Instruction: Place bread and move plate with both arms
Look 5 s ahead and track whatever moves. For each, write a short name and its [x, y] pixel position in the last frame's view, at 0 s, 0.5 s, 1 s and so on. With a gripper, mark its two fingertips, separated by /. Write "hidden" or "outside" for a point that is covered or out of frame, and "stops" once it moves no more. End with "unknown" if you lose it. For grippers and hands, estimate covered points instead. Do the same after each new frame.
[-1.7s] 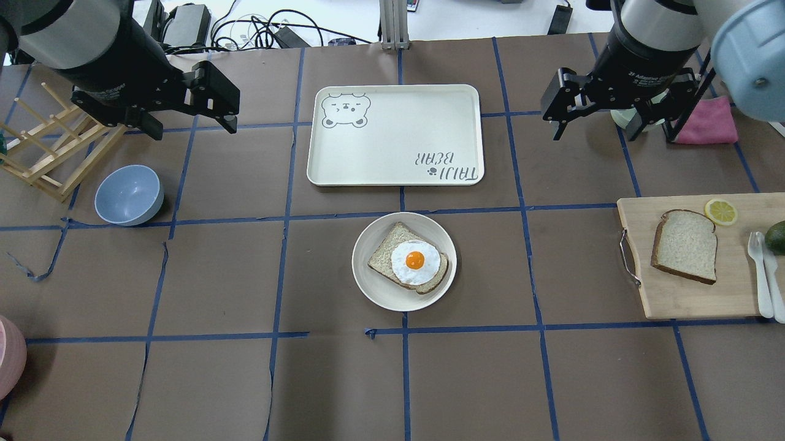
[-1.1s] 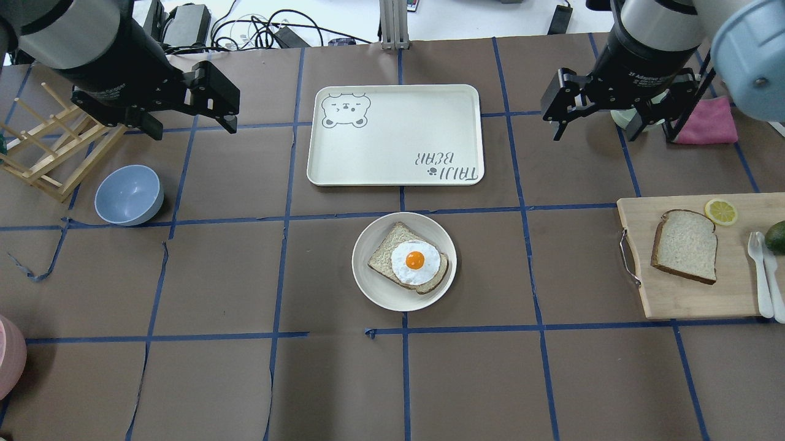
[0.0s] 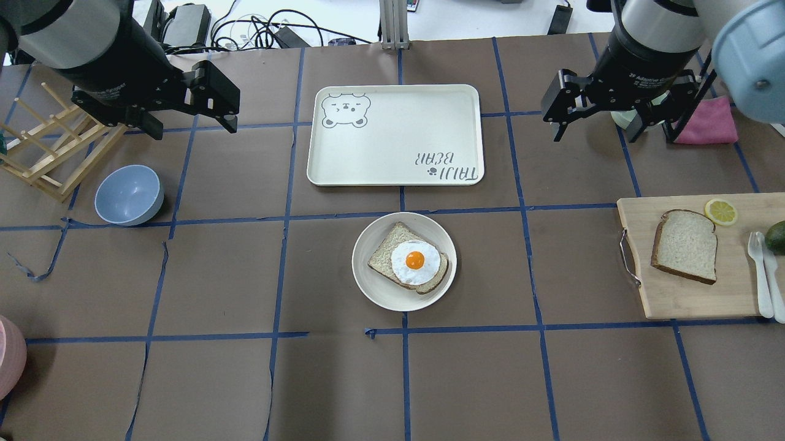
robot's right gripper: [559, 135]/[627, 137] [557, 132]/[625, 134] [557, 132]/[625, 134] [557, 133]/[625, 135] [558, 138]/[625, 139] [563, 142]/[629, 143] [578, 162]/[641, 162] [619, 180]/[675, 185] [632, 191]/[682, 197] [647, 205]/[682, 210] [650, 206]/[682, 211]

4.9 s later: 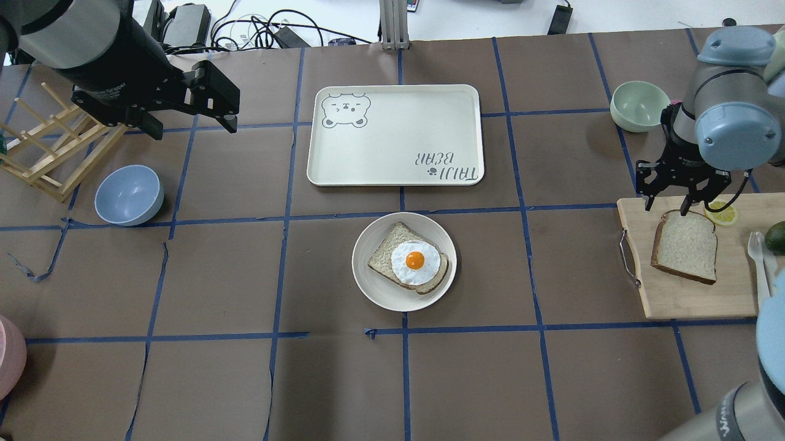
plain bread slice: [684, 246] [684, 246] [685, 246] [688, 246] [690, 245] [685, 242] [671, 235] [633, 223] [549, 229] [459, 244] [428, 251]
robot's right gripper: [649, 206]/[681, 211] [652, 212]/[683, 216] [651, 218]/[678, 222] [653, 223]/[676, 226] [663, 224]/[667, 225] [668, 224]/[672, 225] [669, 212]/[670, 212] [643, 191]/[644, 191] [542, 201]/[543, 201] [452, 215]/[453, 215] [425, 223]/[426, 223]

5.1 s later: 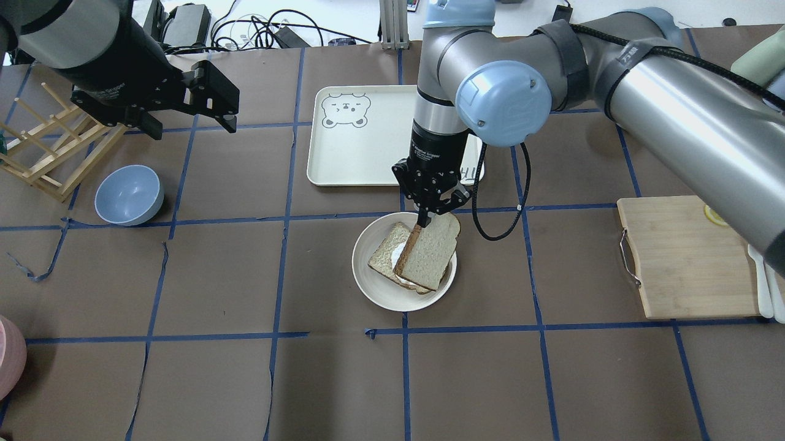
plain bread slice: [427, 251] [421, 254] [414, 252] [408, 249] stops
robot's left gripper: [164, 134]/[232, 126] [164, 134]/[231, 127] [164, 134]/[231, 126] [164, 134]/[232, 127] [188, 160]/[251, 153] [235, 208]/[291, 199] [291, 224]/[340, 214] [316, 254]/[360, 241] [321, 273]/[364, 260] [331, 280]/[360, 272] [346, 274]/[361, 269]
robot's right gripper: [424, 224]/[425, 224] [421, 228]/[421, 228] [415, 217]/[416, 218] [404, 198]/[425, 211] [424, 163]/[470, 179] [495, 146]/[553, 147] [534, 130]/[598, 129] stops

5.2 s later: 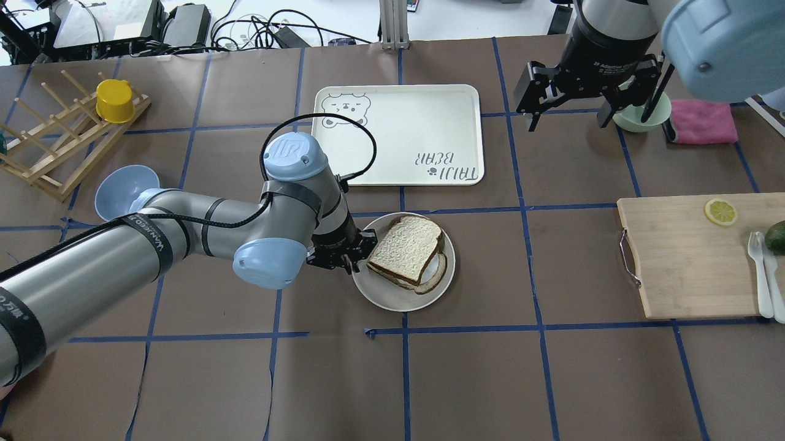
plain bread slice: [406, 249] [404, 245] [405, 236] [411, 223] [405, 170] [403, 133] [400, 116] [392, 112] stops
round white plate: [402, 261] [402, 257] [405, 249] [411, 236] [404, 184] [401, 145] [400, 127] [392, 123] stops
bread slice with fried egg: [407, 258] [406, 254] [409, 246] [415, 232] [409, 181] [406, 143] [403, 125] [395, 120] stops
robot's left gripper: [348, 272]/[361, 268] [353, 271]/[358, 269] [356, 260]/[358, 259] [362, 241]/[364, 241] [355, 198]/[357, 197] [353, 155]/[355, 154] [358, 134]/[360, 133] [349, 134]/[350, 133] [343, 137]/[352, 132] [321, 133]/[356, 116] [301, 124]/[345, 103]

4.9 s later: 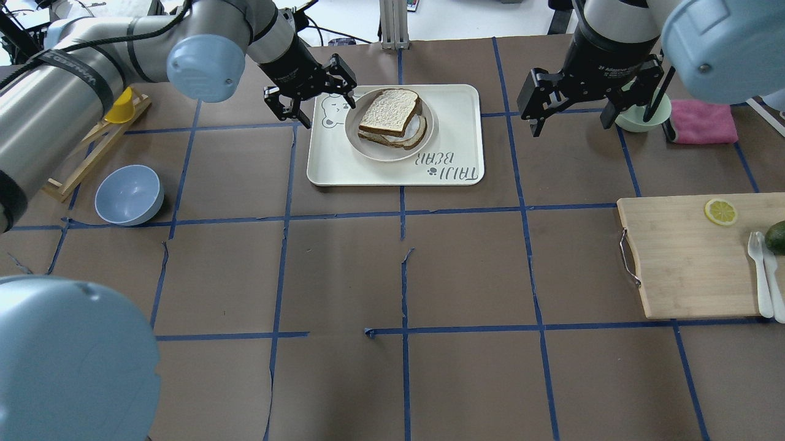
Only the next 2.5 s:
robot's left gripper: [305, 124]/[348, 104] [265, 128]/[319, 106] [220, 147]/[283, 132] [183, 136]/[249, 137] [178, 110]/[244, 111] [176, 106]/[243, 102]

